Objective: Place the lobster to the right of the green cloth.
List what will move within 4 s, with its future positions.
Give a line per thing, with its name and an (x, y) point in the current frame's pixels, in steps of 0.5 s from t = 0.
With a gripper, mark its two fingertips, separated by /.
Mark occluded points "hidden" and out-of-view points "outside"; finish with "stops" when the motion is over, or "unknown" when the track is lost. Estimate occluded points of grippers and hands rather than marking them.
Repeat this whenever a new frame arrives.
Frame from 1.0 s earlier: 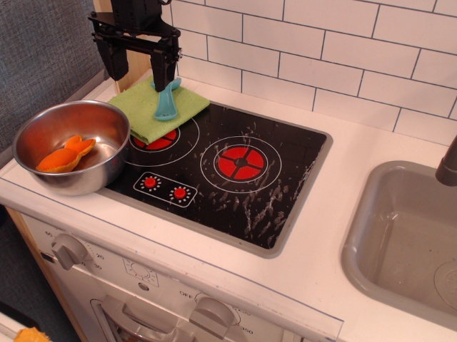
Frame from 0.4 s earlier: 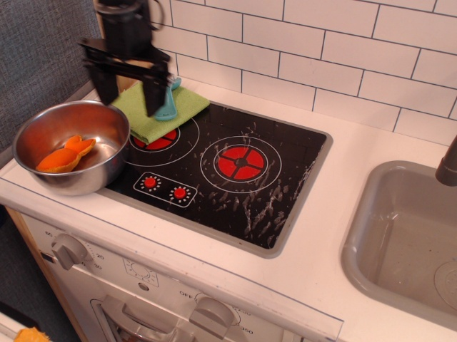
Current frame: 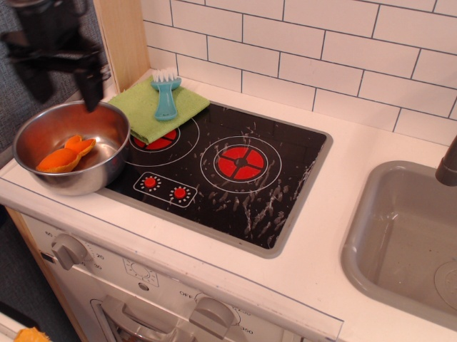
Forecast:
orange plush lobster: (66, 155) (66, 155) (71, 157) (72, 155) (67, 140) (139, 115) (191, 125) (205, 128) (207, 128)
black robot gripper: (44, 100)/(91, 110) (38, 140)/(84, 151) (45, 173)/(88, 179) (51, 169)/(83, 175) (44, 153)/(77, 162) (117, 126)/(147, 136) (172, 133)/(200, 144) (188, 137)/(213, 148) (178, 141)/(218, 155)

